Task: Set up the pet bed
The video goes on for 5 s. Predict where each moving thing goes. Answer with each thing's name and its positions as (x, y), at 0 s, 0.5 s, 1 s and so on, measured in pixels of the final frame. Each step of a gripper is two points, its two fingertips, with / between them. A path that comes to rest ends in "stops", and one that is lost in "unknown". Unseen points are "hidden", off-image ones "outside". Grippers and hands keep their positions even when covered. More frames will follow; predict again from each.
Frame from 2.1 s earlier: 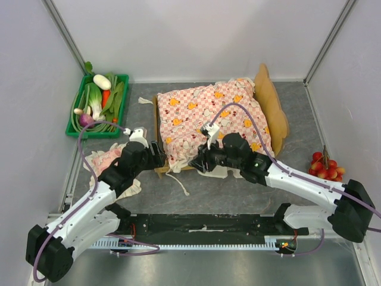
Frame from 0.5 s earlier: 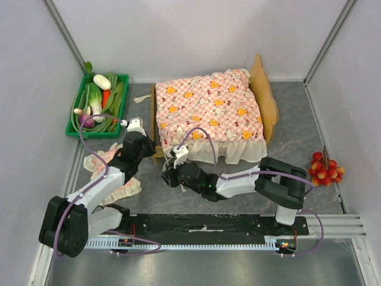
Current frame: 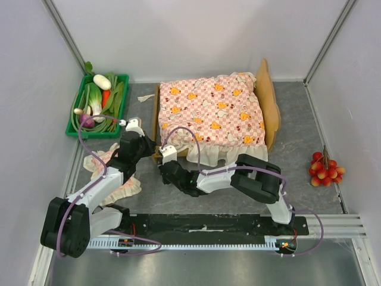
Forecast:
robot's left gripper: (155, 144)/(155, 144) (155, 144)/(155, 144) (155, 144)/(155, 144) (155, 144)/(155, 144) (153, 145)/(156, 144) (146, 150)/(161, 147) (161, 179)/(170, 176) (169, 184)/(175, 179) (174, 187)/(180, 183) stops
robot's right gripper: (161, 171)/(163, 170) (160, 173)/(164, 171) (161, 172)/(166, 170) (164, 170)/(164, 170) (170, 189)/(170, 189) (176, 198)/(176, 198) (177, 197)/(177, 197) (177, 197)/(177, 197) (179, 193)/(179, 193) stops

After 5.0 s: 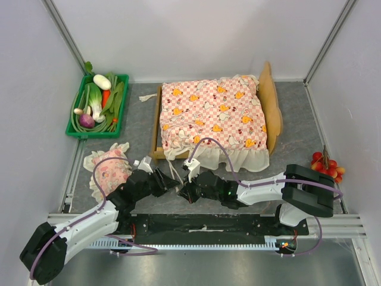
robot's left gripper: (175, 185)/(179, 182) (177, 184)/(177, 184) (171, 185)/(171, 185) (169, 187)/(169, 187) (169, 186)/(169, 186) (168, 186)/(168, 186) (169, 184)/(169, 184) stops
robot's right gripper: (178, 193)/(178, 193) (178, 194)/(178, 194) (182, 178)/(187, 175) (179, 179)/(179, 179) (184, 183)/(184, 183) (172, 173)/(172, 173) (153, 161)/(153, 161) (168, 170)/(174, 166) (170, 167)/(177, 163) (169, 166)/(177, 163) (168, 163)/(176, 160)

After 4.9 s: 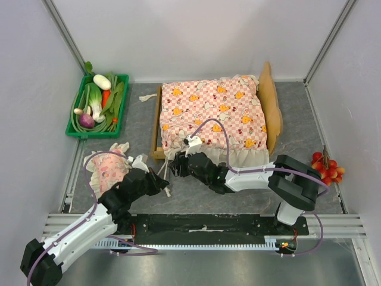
robot's left gripper: (168, 183)/(168, 183) (168, 183)/(168, 183) (168, 182)/(168, 182) (168, 182)/(168, 182) (166, 182)/(166, 182) (164, 175)/(164, 175) (164, 166)/(164, 166) (163, 153)/(163, 153) (165, 152)/(165, 152) (168, 157)/(168, 157) (168, 163)/(168, 163)
robot's right gripper: (169, 164)/(177, 161) (164, 163)/(171, 161) (162, 160)/(168, 158) (162, 158)/(166, 157) (167, 157)/(167, 157) (167, 165)/(167, 165) (171, 168)/(171, 168) (170, 170)/(170, 170) (167, 170)/(167, 170) (165, 169)/(165, 169) (164, 171)/(167, 169)

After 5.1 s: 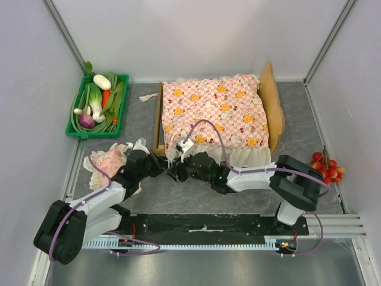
robot's left gripper: (170, 163)/(170, 163) (171, 161)/(171, 161) (171, 161)/(171, 161) (171, 161)/(171, 161) (166, 163)/(170, 161) (156, 167)/(162, 165) (157, 163)/(161, 161) (161, 162)/(161, 162) (137, 146)/(137, 146) (120, 136)/(120, 136) (117, 137)/(117, 137)
robot's right gripper: (166, 171)/(170, 167) (177, 175)/(181, 171) (172, 175)/(176, 171) (172, 170)/(172, 170) (178, 174)/(178, 174) (178, 175)/(178, 175) (177, 174)/(177, 174) (177, 174)/(177, 174) (182, 166)/(182, 166) (181, 167)/(181, 167) (186, 167)/(186, 167)

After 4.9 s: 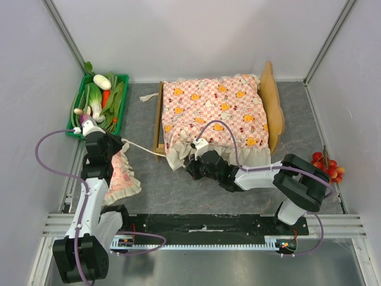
robot's left gripper: (119, 137)/(119, 137) (110, 136)/(110, 136) (114, 134)/(115, 133) (160, 165)/(168, 164) (159, 179)/(168, 179) (166, 178)/(166, 178) (140, 149)/(140, 149) (122, 142)/(122, 142) (125, 141)/(126, 140) (117, 131)/(127, 124) (166, 116)/(182, 116)
robot's right gripper: (186, 168)/(186, 168) (193, 162)/(193, 162) (194, 165)/(194, 165) (189, 168)/(189, 168) (188, 168)/(188, 168) (187, 169)/(187, 169) (185, 167)/(185, 167) (196, 158)/(196, 158) (192, 165)/(192, 165) (178, 182)/(186, 176) (242, 93)/(266, 93)

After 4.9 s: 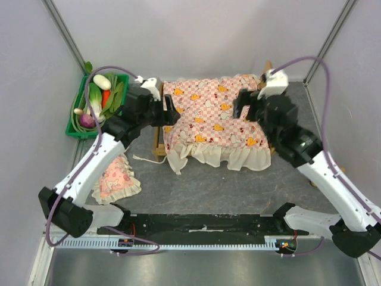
pink checkered ruffled mattress: (215, 122) (215, 122) (215, 122) (210, 121) (199, 128) (191, 135) (190, 136) (186, 135) (183, 134) stops
wooden pet bed frame: (219, 119) (219, 119) (219, 119) (217, 119) (205, 126) (199, 131) stops
robot's left gripper: (163, 115)/(179, 115) (186, 122)/(201, 129) (178, 143)/(191, 151) (167, 143)/(180, 151) (183, 129)/(196, 141) (226, 149)/(235, 166) (232, 149)/(233, 151) (213, 126)/(214, 126) (204, 129)/(204, 129) (201, 127)/(201, 127) (200, 126)/(200, 126)
robot's right gripper: (235, 100)/(258, 99) (275, 106)/(297, 109) (273, 122)/(288, 123) (274, 121)/(274, 121) (263, 129)/(263, 129) (259, 134)/(259, 134) (252, 134)/(258, 134) (248, 129)/(258, 126) (230, 139)/(237, 136) (223, 136)/(228, 134) (220, 131)/(220, 131)

